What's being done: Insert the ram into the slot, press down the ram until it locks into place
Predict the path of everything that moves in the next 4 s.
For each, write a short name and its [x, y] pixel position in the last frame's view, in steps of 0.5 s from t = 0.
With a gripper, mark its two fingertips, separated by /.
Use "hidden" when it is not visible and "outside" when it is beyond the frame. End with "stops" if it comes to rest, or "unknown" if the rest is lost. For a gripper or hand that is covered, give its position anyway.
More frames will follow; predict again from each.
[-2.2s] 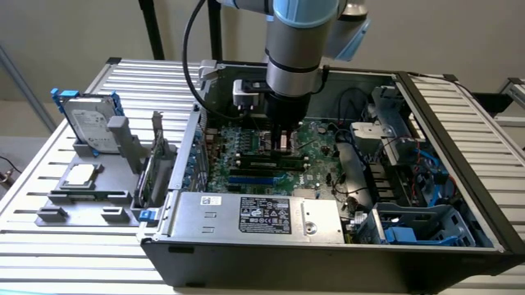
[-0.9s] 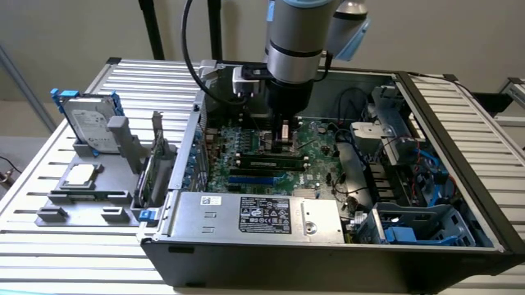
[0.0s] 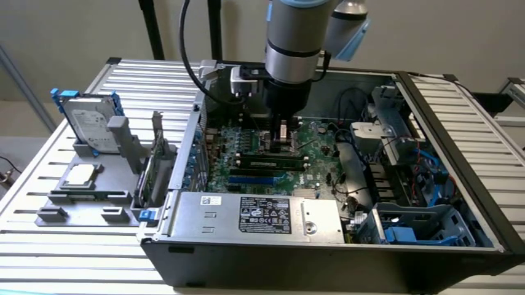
gripper: [273, 145]/[273, 145] [269, 145]/[269, 146] [266, 147]/[266, 147] [265, 149]/[265, 149] [265, 151]/[265, 151] [265, 151]/[265, 152] [264, 152]/[264, 152] [266, 148]/[266, 148] [270, 145]/[270, 145]

